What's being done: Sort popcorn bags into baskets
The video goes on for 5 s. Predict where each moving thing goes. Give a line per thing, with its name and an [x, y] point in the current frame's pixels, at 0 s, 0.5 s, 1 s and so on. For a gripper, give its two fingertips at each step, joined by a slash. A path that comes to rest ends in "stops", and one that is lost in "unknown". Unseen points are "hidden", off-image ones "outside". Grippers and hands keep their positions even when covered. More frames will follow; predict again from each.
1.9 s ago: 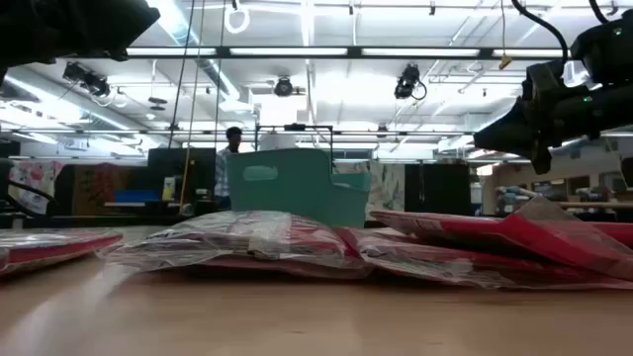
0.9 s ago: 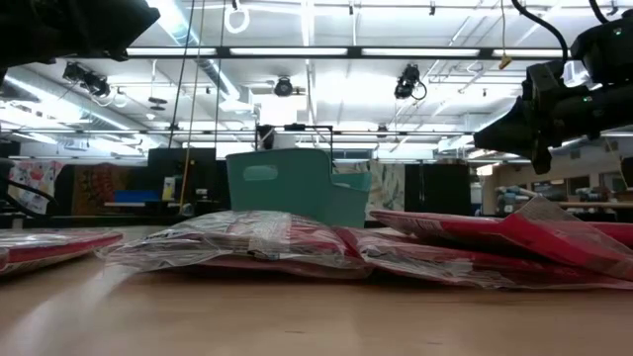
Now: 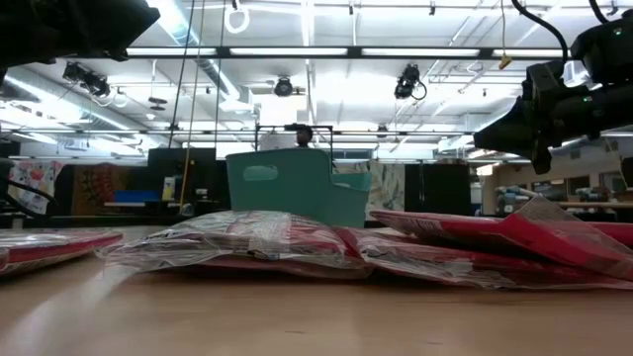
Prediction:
robot's left gripper: [158, 12]/[149, 4] [158, 12]/[149, 4] [159, 14]/outside [160, 20]/outside [159, 3]/outside [196, 52]/[185, 27] [193, 98]/[185, 82] [245, 105]/[237, 97] [226, 150]/[208, 154] [227, 147]/[201, 158] [136, 184]/[103, 186]

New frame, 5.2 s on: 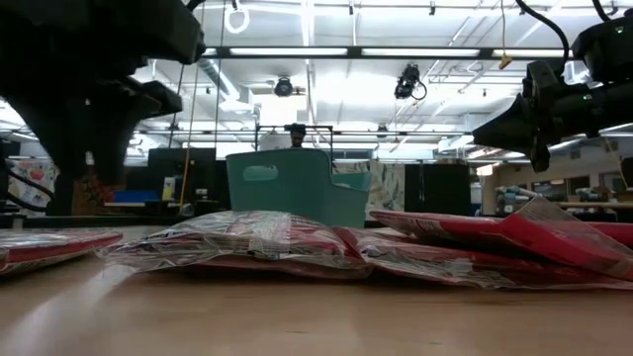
red popcorn bag in clear wrap: [237, 240] [237, 240] [237, 240] [237, 240] [244, 238] [262, 200] [284, 140] [305, 79] hidden hidden hidden
red popcorn bag in clear wrap: [259, 257] [259, 257] [259, 257] [259, 257] [260, 256] [257, 254] [250, 252] [244, 250] stops
robot's left gripper: [106, 189]/[72, 186] [120, 183]/[89, 181] [199, 180]/[170, 193] [229, 194]/[174, 227] [236, 225]/[196, 252] [209, 233]/[208, 235] [222, 111]/[221, 111] [280, 57]/[280, 56] [278, 113]/[279, 112] [270, 139]/[276, 135] [319, 82]/[319, 76]

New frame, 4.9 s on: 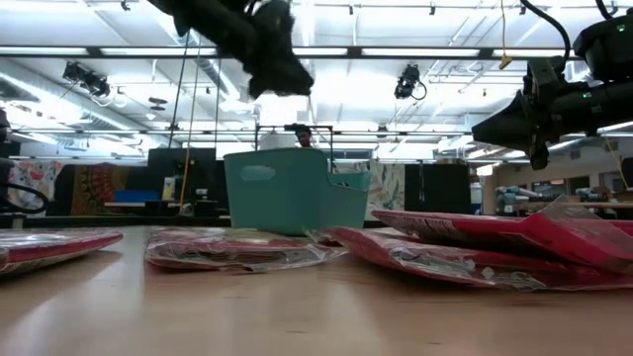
red popcorn bag in clear wrap: [242, 249] [242, 249] [242, 249] [236, 248] [239, 228] [260, 157] [283, 134] hidden hidden hidden hidden
robot's left gripper: [312, 91]/[316, 83] [306, 118]/[298, 117] [240, 187]/[197, 201] [198, 245]/[142, 266] [170, 264]/[156, 269] [264, 115]/[262, 117] [291, 109]/[294, 109] [294, 132]/[300, 131] [320, 104]/[324, 98] [255, 90]/[231, 81] [36, 159]/outside

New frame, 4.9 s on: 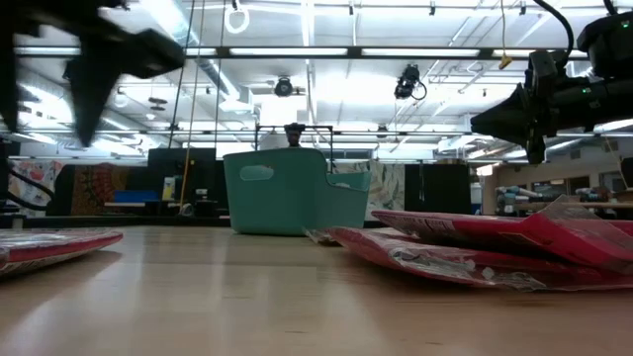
red popcorn bag in clear wrap: [42, 248] [42, 248] [42, 246] [42, 244] [83, 223] [254, 91] [299, 132] hidden hidden hidden hidden
robot's left gripper: [83, 151]/[12, 143] outside outside outside outside [241, 89]/[241, 89] [299, 123]/[300, 123] [295, 150]/[301, 149] [365, 118]/[374, 114] [391, 181]/[399, 184] [384, 215]/[397, 224]

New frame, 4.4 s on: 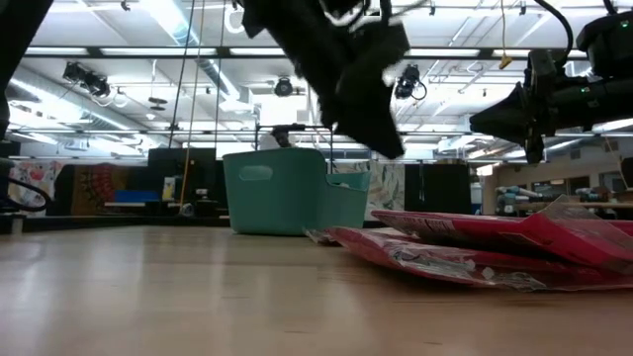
red popcorn bag in clear wrap: [380, 236] [380, 236] [381, 235] [382, 234] [381, 218] [380, 212] [381, 237] [381, 237] [384, 237] [389, 235] [392, 235]
robot's left gripper: [397, 158]/[406, 156] [386, 205]/[398, 212] [379, 243]/[385, 259] [373, 251]/[374, 252] [369, 203]/[369, 203] [366, 160]/[366, 160] [369, 126]/[370, 126] [335, 192]/[336, 198] [339, 214]/[344, 228] [331, 250]/[331, 263] [329, 246]/[329, 246]

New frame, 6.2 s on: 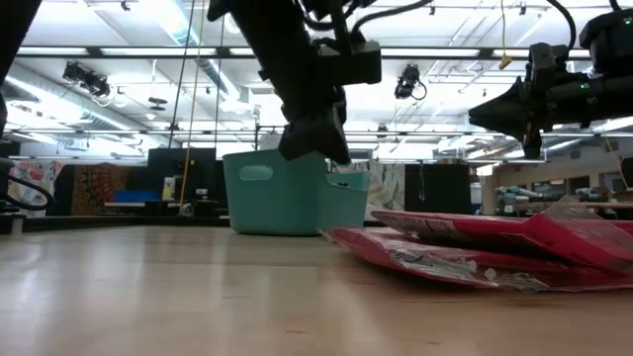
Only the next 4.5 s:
robot's left gripper: [349, 164]/[349, 164] [377, 182]/[382, 186] [403, 217]/[413, 222] [404, 237]/[405, 237] [412, 193]/[412, 193] [417, 194]/[429, 197] [408, 230]/[423, 243] [387, 245]/[394, 256] [388, 253]/[388, 256] [391, 250]/[391, 250]
robot's right gripper: [468, 113]/[469, 120] [468, 113]/[469, 120] [468, 111]/[469, 118] [468, 111]/[469, 117] [468, 110]/[469, 117] [468, 109]/[468, 115] [468, 107]/[468, 114] [468, 107]/[468, 114] [468, 89]/[468, 97] [461, 168]/[462, 174]

